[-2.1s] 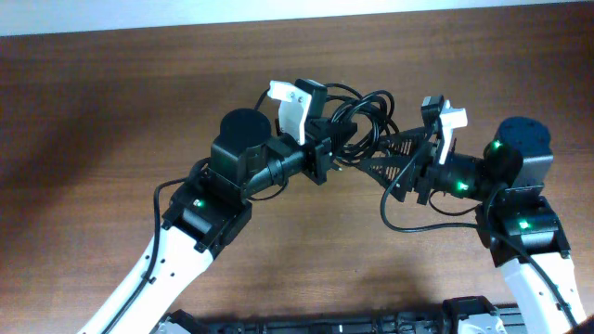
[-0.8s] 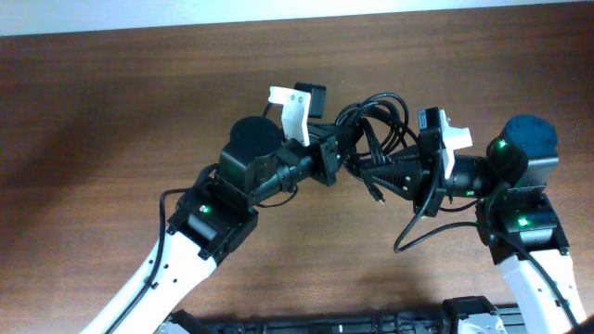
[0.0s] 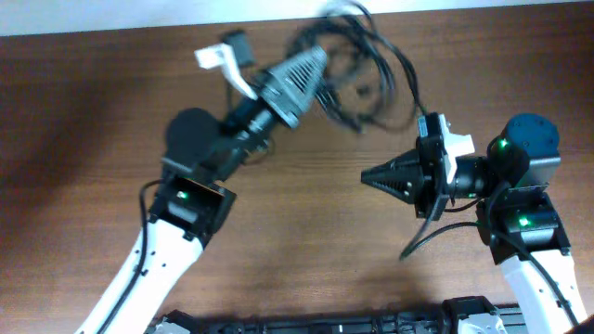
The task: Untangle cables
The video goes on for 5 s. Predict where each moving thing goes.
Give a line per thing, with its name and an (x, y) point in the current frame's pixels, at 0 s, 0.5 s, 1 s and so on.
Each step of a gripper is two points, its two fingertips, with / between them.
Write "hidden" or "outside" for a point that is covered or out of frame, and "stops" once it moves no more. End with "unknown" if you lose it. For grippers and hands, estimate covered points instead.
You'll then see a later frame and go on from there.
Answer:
black cable bundle: (354, 67) (343, 93) (346, 116) (369, 136) (346, 121) (332, 111) (334, 119) (342, 137) (348, 149) (344, 140) (337, 138)
robot's left gripper: (314, 46)/(315, 46) (308, 58)/(309, 58) (336, 109)/(336, 109) (363, 132)/(363, 132) (329, 105)/(329, 106) (311, 94)/(312, 95) (269, 65)/(270, 65) (297, 105)/(298, 106) (348, 134)/(349, 135) (361, 146)/(362, 147) (322, 110)/(323, 110)
robot's right gripper: (363, 180)/(363, 180) (360, 191)/(364, 147) (362, 156)/(386, 135) (377, 147)/(412, 144) (379, 146)/(414, 144) (379, 146)/(414, 144) (381, 147)/(418, 146) (367, 158)/(398, 140) (364, 164)/(393, 141) (384, 151)/(423, 148) (373, 171)/(409, 152)

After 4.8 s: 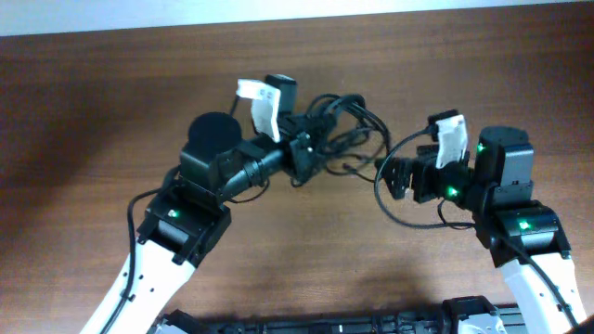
black cable bundle: (342, 135) (329, 142) (342, 161) (338, 154) (336, 149) (342, 159) (347, 161) (344, 152) (330, 150) (316, 148) (307, 153)
robot's left gripper: (334, 119)/(334, 119) (323, 121)/(324, 121) (345, 151)/(345, 151) (340, 142)/(340, 142) (321, 127)/(322, 127) (349, 151)/(349, 152) (352, 150)/(353, 151) (341, 134)/(341, 134) (300, 108)/(301, 109) (292, 104)/(293, 105) (305, 137)/(306, 138)
robot's right gripper: (377, 163)/(415, 150) (370, 170)/(403, 145) (391, 147)/(433, 140) (387, 154)/(429, 145) (371, 198)/(402, 157) (367, 219)/(386, 162) (365, 207)/(374, 169) (370, 190)/(370, 190) (393, 171)/(393, 171) (379, 191)/(414, 159) (368, 193)/(397, 155)

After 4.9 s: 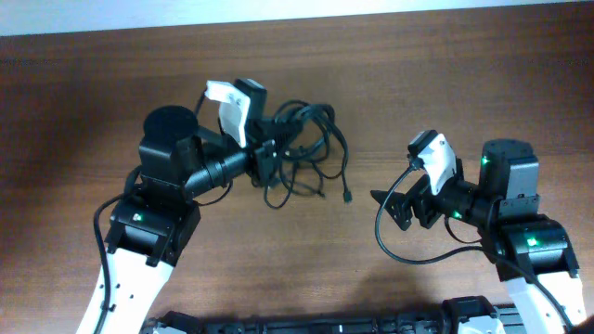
black cable bundle: (304, 146) (316, 183) (336, 202) (338, 203) (341, 198) (340, 180) (343, 157) (347, 146) (351, 135) (332, 118) (326, 115)
robot's left gripper: (300, 125)/(301, 126) (315, 168)/(316, 169) (336, 190)/(337, 191) (333, 169)/(342, 202) (315, 149)/(333, 196) (288, 136)/(310, 173) (282, 138)/(307, 142) (313, 136)/(340, 130) (335, 123)/(343, 118) (326, 112)/(327, 112) (287, 88)/(287, 88)
robot's right gripper: (373, 192)/(405, 158) (360, 206)/(370, 161) (364, 191)/(364, 190) (364, 186)/(364, 186) (365, 183)/(365, 183) (367, 163)/(367, 162) (381, 121)/(381, 120) (380, 110)/(380, 110) (377, 117)/(377, 116) (373, 120)/(373, 120) (368, 138)/(379, 122)

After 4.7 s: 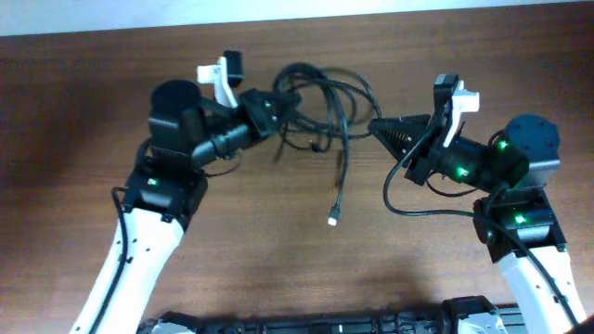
black cable bundle: (322, 110) (328, 118) (335, 125) (339, 131) (338, 132) (337, 135) (327, 128) (301, 132) (332, 152) (348, 161) (347, 156)
robot's left gripper: (299, 98)/(299, 98) (290, 97)/(290, 97) (326, 113)/(326, 113) (329, 113)/(329, 113) (331, 127)/(331, 127) (332, 131)/(332, 131) (291, 112)/(291, 112) (280, 124)/(280, 124) (313, 141)/(313, 141) (338, 154)/(338, 154) (327, 137)/(327, 137)
robot's right gripper: (372, 124)/(372, 124) (361, 150)/(382, 114) (361, 153)/(379, 112) (370, 132)/(371, 131) (374, 127)/(374, 127) (377, 125)/(377, 125) (395, 121)/(395, 121) (374, 136)/(400, 114) (363, 168)/(385, 117) (371, 150)/(376, 136) (373, 143)/(374, 142)

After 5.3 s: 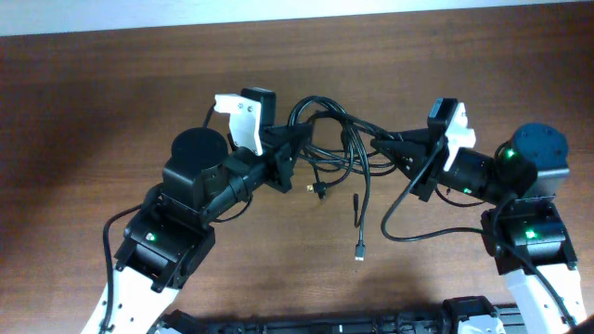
black cable bundle: (342, 148) (351, 146) (354, 143) (350, 140) (338, 135) (357, 149) (362, 151) (353, 142) (351, 140) (368, 156) (348, 144)
robot's left gripper: (307, 126)/(307, 126) (320, 128)/(320, 128) (328, 133)/(328, 133) (318, 139)/(318, 139) (310, 131)/(310, 131) (324, 138)/(324, 138) (350, 157)/(350, 157) (338, 143)/(338, 143) (331, 135)/(331, 135) (350, 156)/(350, 156) (323, 134)/(323, 134)
robot's right gripper: (376, 137)/(377, 136) (396, 136)/(396, 135) (403, 142)/(413, 140) (398, 136)/(441, 138) (392, 151)/(437, 124) (387, 154)/(430, 118) (389, 142)/(435, 109) (384, 153)/(426, 118) (387, 149)/(432, 116) (389, 139)/(434, 107) (384, 152)/(425, 119)

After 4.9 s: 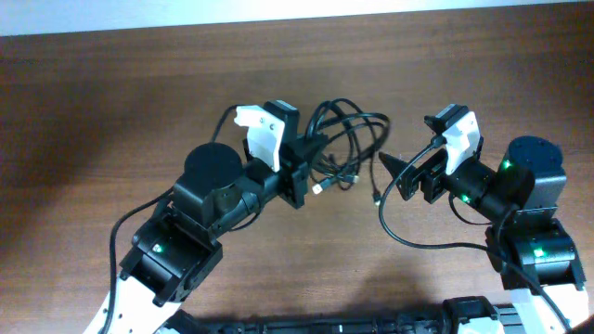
black cable bundle: (345, 142) (360, 150) (366, 159) (369, 160) (371, 147) (373, 140) (362, 140) (339, 141) (311, 142) (332, 135) (367, 155)
robot's left gripper: (325, 137)/(325, 137) (336, 144)/(336, 144) (344, 153)/(344, 153) (349, 157)/(349, 157) (336, 147)/(336, 147) (312, 139)/(312, 139) (295, 138)/(295, 138) (286, 134)/(286, 134) (283, 133)/(283, 133) (326, 135)/(326, 135) (354, 156)/(354, 156)
robot's right gripper: (382, 154)/(423, 120) (390, 145)/(435, 117) (379, 143)/(420, 106) (392, 128)/(395, 125) (413, 113)/(413, 113) (433, 111)/(433, 111) (433, 125)/(433, 125) (423, 128)/(452, 138) (403, 135)/(445, 137) (371, 157)/(405, 127) (370, 154)/(404, 129)

